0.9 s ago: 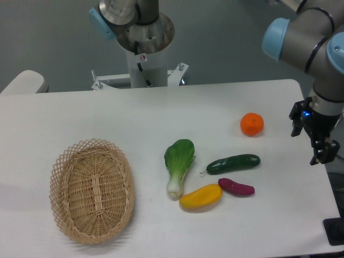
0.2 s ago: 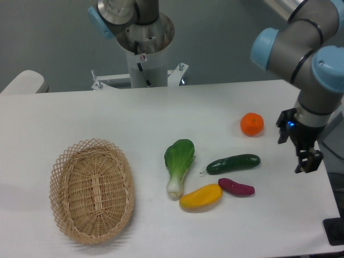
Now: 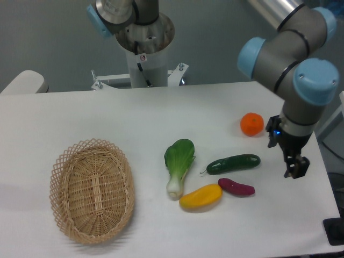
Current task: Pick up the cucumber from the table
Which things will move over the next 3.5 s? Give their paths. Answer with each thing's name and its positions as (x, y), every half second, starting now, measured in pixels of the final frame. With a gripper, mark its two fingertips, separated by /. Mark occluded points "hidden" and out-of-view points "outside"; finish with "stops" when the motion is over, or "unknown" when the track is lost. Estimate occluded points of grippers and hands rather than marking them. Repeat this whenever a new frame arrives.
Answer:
dark green cucumber: (233, 164) (233, 164) (233, 164) (233, 164) (239, 164) (247, 164) (246, 167) (226, 170)
gripper: (287, 175)/(272, 148) (265, 176)/(251, 150) (251, 172)/(238, 147) (241, 172)/(228, 149) (239, 164)/(237, 161) (248, 164)/(247, 162) (250, 165)/(249, 163) (231, 169)/(229, 167)

